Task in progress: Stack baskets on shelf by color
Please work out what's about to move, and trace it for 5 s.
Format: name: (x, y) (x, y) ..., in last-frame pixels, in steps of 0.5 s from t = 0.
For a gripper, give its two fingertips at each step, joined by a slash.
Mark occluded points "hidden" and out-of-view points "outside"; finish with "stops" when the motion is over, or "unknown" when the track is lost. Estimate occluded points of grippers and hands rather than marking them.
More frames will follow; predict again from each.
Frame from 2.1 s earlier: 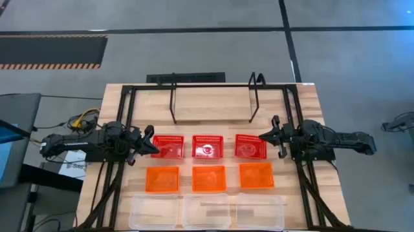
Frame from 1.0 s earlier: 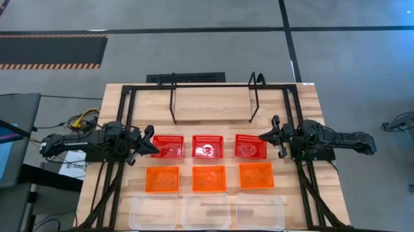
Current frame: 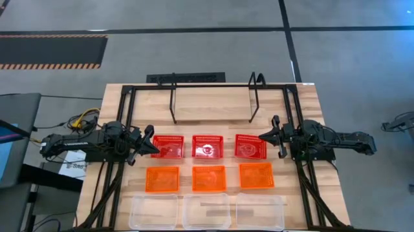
red plastic basket: (250, 147) (250, 147) (250, 147) (250, 147) (250, 147) (250, 147) (250, 147) (250, 147) (252, 146) (248, 148) (242, 134)
robot's left gripper: (160, 152)/(160, 152) (162, 146)/(162, 146) (164, 134)/(164, 134) (164, 132)/(164, 132) (164, 132)/(164, 132) (164, 129)/(164, 129) (164, 129)/(164, 129) (164, 133)/(164, 133) stops
robot's right gripper: (258, 138)/(258, 137) (258, 138)/(258, 137) (258, 138)/(258, 137) (258, 138)/(258, 137) (259, 137)/(259, 136) (276, 116)/(276, 114) (269, 121)/(271, 119) (266, 140)/(272, 138) (263, 148)/(268, 145) (259, 143)/(259, 142) (246, 117)/(246, 117)

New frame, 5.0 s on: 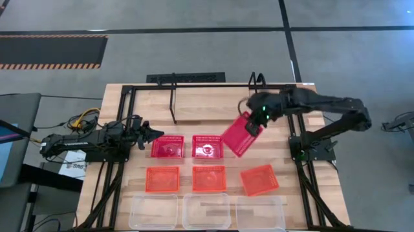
red plastic basket: (242, 134) (235, 109) (232, 102) (235, 102) stops
robot's right gripper: (246, 117)/(246, 117) (227, 91)/(227, 91) (229, 93)/(229, 92) (232, 93)/(232, 92) (234, 91)/(234, 91) (231, 91)/(231, 88) (222, 98)/(222, 94) (209, 130)/(208, 126) (209, 138)/(209, 134) (207, 139)/(207, 135) (207, 138)/(206, 131)

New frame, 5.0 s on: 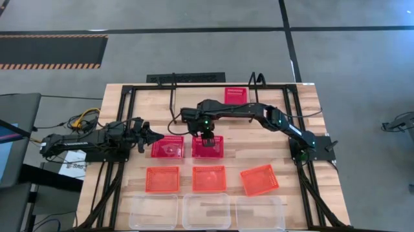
red plastic basket: (208, 147) (208, 147) (204, 136) (201, 124) (220, 84) (231, 87) (233, 93) (235, 95) (235, 99) (234, 101) (234, 103)
robot's right gripper: (207, 138)/(206, 131) (206, 142)/(206, 135) (208, 139)/(208, 138) (205, 112)/(205, 111) (236, 73)/(236, 72) (243, 83)/(243, 83) (241, 91)/(241, 91) (243, 95)/(243, 95) (244, 97)/(245, 97) (243, 101)/(243, 101) (241, 100)/(245, 100)

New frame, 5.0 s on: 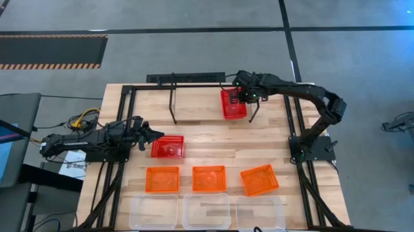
robot's left gripper: (165, 134)/(165, 134) (165, 134)/(165, 134) (165, 134)/(165, 134) (165, 134)/(165, 134) (164, 135)/(164, 135) (154, 136)/(154, 136) (164, 136)/(165, 139) (166, 135)/(166, 142) (171, 140)/(171, 141) (176, 135)/(176, 135) (179, 131)/(178, 139)
robot's right gripper: (241, 100)/(245, 100) (232, 90)/(238, 89) (214, 107)/(215, 107) (219, 104)/(219, 104) (212, 100)/(212, 100) (197, 96)/(197, 96) (214, 93)/(214, 93) (227, 93)/(227, 93) (228, 93)/(228, 92) (230, 97)/(230, 96) (231, 102)/(231, 102)

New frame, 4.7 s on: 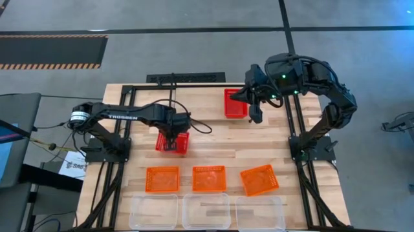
red plastic basket: (173, 142) (173, 142) (173, 142) (171, 145) (182, 138) (195, 100) (204, 73) (206, 71) stops
robot's left gripper: (176, 133)/(176, 135) (178, 132)/(176, 140) (180, 129)/(179, 137) (180, 134)/(179, 141) (186, 130)/(186, 130) (196, 84)/(196, 84) (192, 56)/(192, 56) (195, 58)/(195, 58) stops
robot's right gripper: (231, 99)/(231, 99) (231, 104)/(231, 104) (231, 108)/(231, 108) (232, 111)/(232, 111) (233, 103)/(233, 103) (251, 86)/(251, 86) (254, 82)/(254, 82) (247, 87)/(249, 87) (230, 86)/(233, 84) (219, 103)/(219, 103) (208, 89)/(212, 85)

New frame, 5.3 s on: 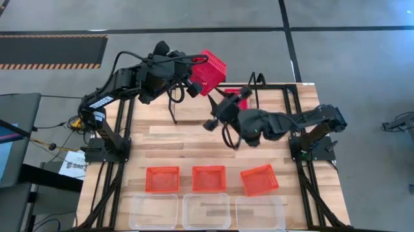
red plastic basket: (208, 73) (207, 72) (206, 70) (206, 68) (206, 68) (208, 73) (219, 68) (238, 82) (232, 95) (236, 97) (235, 97)
robot's left gripper: (195, 57)/(195, 57) (195, 57)/(195, 57) (195, 56)/(195, 56) (194, 60)/(194, 60) (194, 65)/(196, 68) (183, 96)/(187, 104) (179, 96)/(183, 103) (178, 93)/(182, 99) stops
robot's right gripper: (209, 93)/(216, 86) (214, 87)/(222, 81) (210, 83)/(219, 77) (215, 73)/(221, 69) (219, 71)/(219, 70) (219, 71)/(219, 71) (235, 67)/(235, 67) (248, 81)/(248, 81) (239, 89)/(239, 89) (248, 94)/(248, 94) (244, 91)/(244, 91)

